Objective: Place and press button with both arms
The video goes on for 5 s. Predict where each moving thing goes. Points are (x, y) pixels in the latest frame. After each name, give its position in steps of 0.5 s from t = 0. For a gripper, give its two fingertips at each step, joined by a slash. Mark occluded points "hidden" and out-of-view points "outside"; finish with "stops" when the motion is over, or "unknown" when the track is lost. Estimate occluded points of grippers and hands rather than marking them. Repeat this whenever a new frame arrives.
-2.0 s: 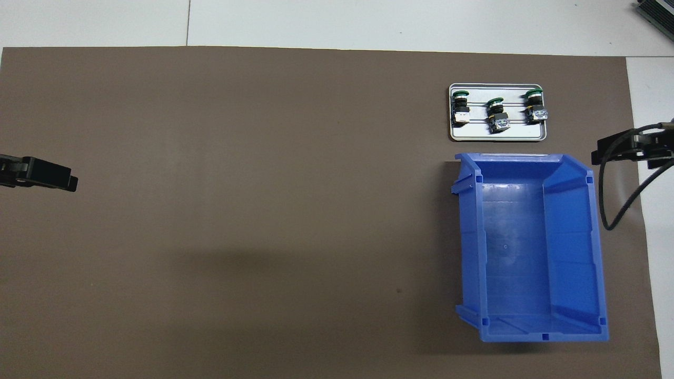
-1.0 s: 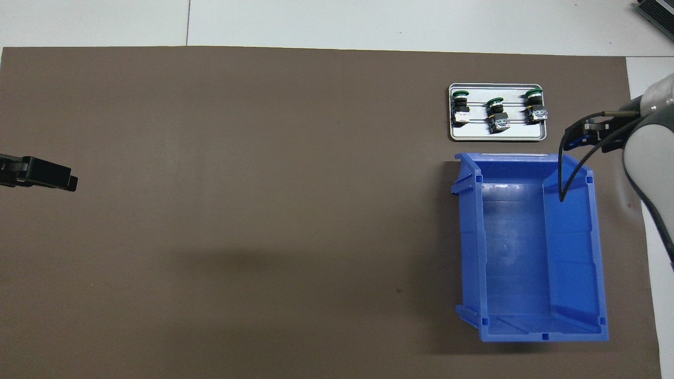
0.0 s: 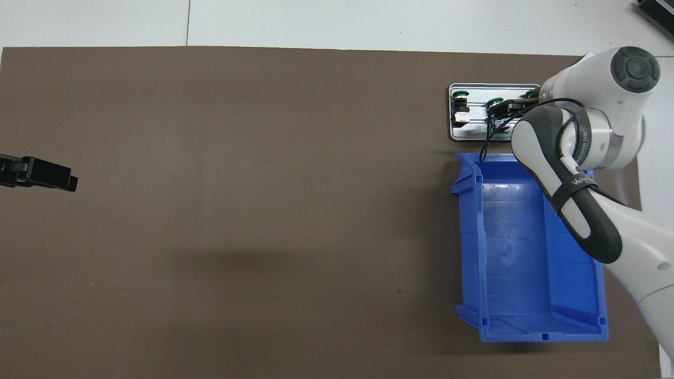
robot's right gripper: (536, 116)/(500, 116) (522, 111)/(487, 111) (513, 111)/(484, 111) (509, 114)/(486, 114) (503, 117)/(487, 118) (511, 117)/(494, 117) (514, 105)/(495, 104) (413, 128)/(395, 119) (352, 167)/(343, 151) (333, 176)/(330, 158) (324, 175)/(325, 157)

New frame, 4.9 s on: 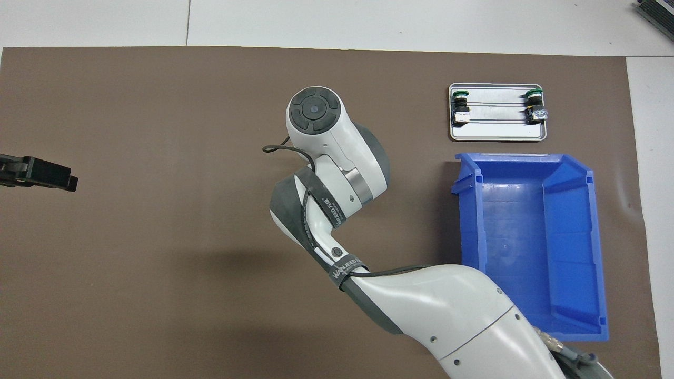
robot's left gripper: (69, 183)/(11, 180) (73, 181)/(16, 175) (75, 183)/(22, 163) (135, 175)/(96, 138) (235, 165)/(211, 127) (287, 166)/(266, 130) (331, 170)/(311, 139) (335, 169)/(317, 140) (344, 179)/(330, 150) (341, 185)/(329, 160) (334, 169)/(328, 158)
robot's right gripper: (325, 174)/(325, 157) (327, 182)/(327, 164) (334, 184)/(335, 157) (388, 154)/(381, 124) (473, 140)/(451, 112) (553, 126)/(519, 102) (618, 149)/(574, 134) (626, 177)/(582, 166) (621, 180)/(572, 170) (624, 179)/(572, 169) outside/(626, 174)

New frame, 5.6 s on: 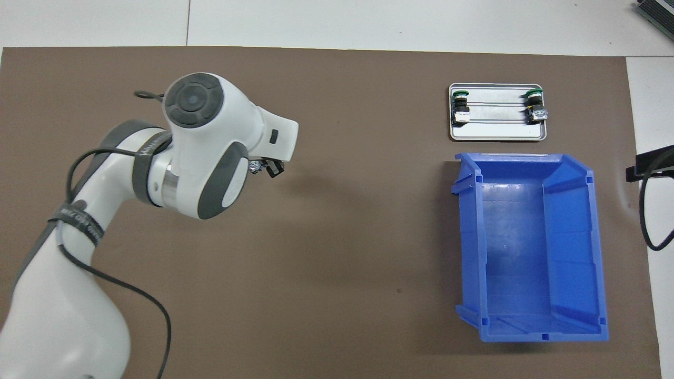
green push button: (261, 165) (243, 159) (241, 157) (259, 163) (273, 181) (276, 194) (277, 208) (277, 213) (277, 223) (277, 229) (276, 230)
robot's left gripper: (276, 156)/(269, 144) (242, 163)/(235, 152) (250, 158)/(242, 147) (265, 163)/(257, 153) (283, 181)/(274, 170) (286, 192)/(277, 182) (286, 207)/(278, 197) (285, 211)/(277, 201) (289, 219)/(270, 197) (291, 228)/(267, 200) (300, 238)/(277, 209)

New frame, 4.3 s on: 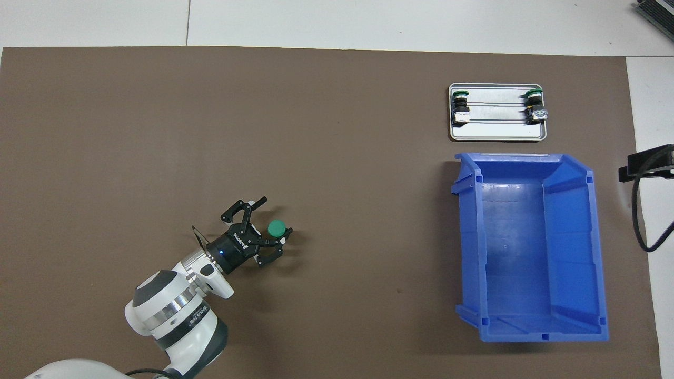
robot's left gripper: (290, 225)/(265, 197) (298, 236)/(275, 207) (295, 241)/(274, 210) (280, 237)/(260, 207) (261, 238)/(243, 206) (225, 234)/(208, 203) (179, 204)/(159, 175) (137, 180)/(119, 153) (152, 171)/(129, 148) (191, 172)/(170, 159) (238, 194)/(238, 194)

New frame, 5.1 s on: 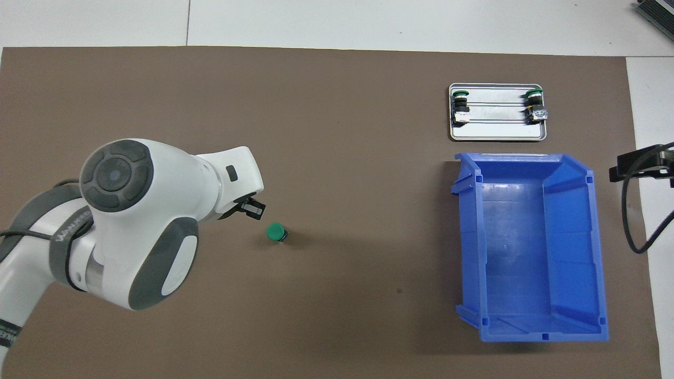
robot's left gripper: (246, 199)/(246, 199) (263, 228)/(263, 228) (273, 225)/(273, 225) (279, 227)/(279, 227) (277, 216)/(275, 215) (244, 220)/(210, 209) (163, 192)/(117, 191) (109, 156)/(56, 154) (68, 156)/(10, 153) (74, 169)/(16, 166) (76, 172)/(20, 169)
robot's right gripper: (671, 181)/(614, 175) (671, 181)/(614, 175) (671, 181)/(614, 176) (671, 181)/(614, 175) (671, 181)/(614, 176) (673, 181)/(616, 176) (592, 177)/(538, 175) (452, 190)/(402, 182) (323, 190)/(281, 179) (291, 207)/(255, 201) (298, 213)/(265, 207)

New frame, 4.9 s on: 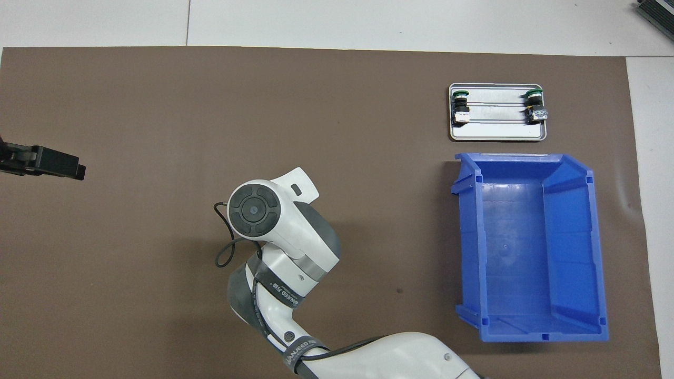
green push button: hidden hidden hidden hidden hidden hidden hidden hidden (475, 165) (515, 189) (530, 202)
robot's right gripper: (297, 211)/(263, 205) (297, 225)/(266, 215) (294, 232)/(268, 220) (294, 237)/(271, 223) (292, 238)/(272, 225) (289, 236)/(274, 226) (297, 228)/(283, 218) (354, 194)/(337, 185) (465, 171)/(445, 165) (520, 191)/(500, 187) (526, 202)/(507, 199)

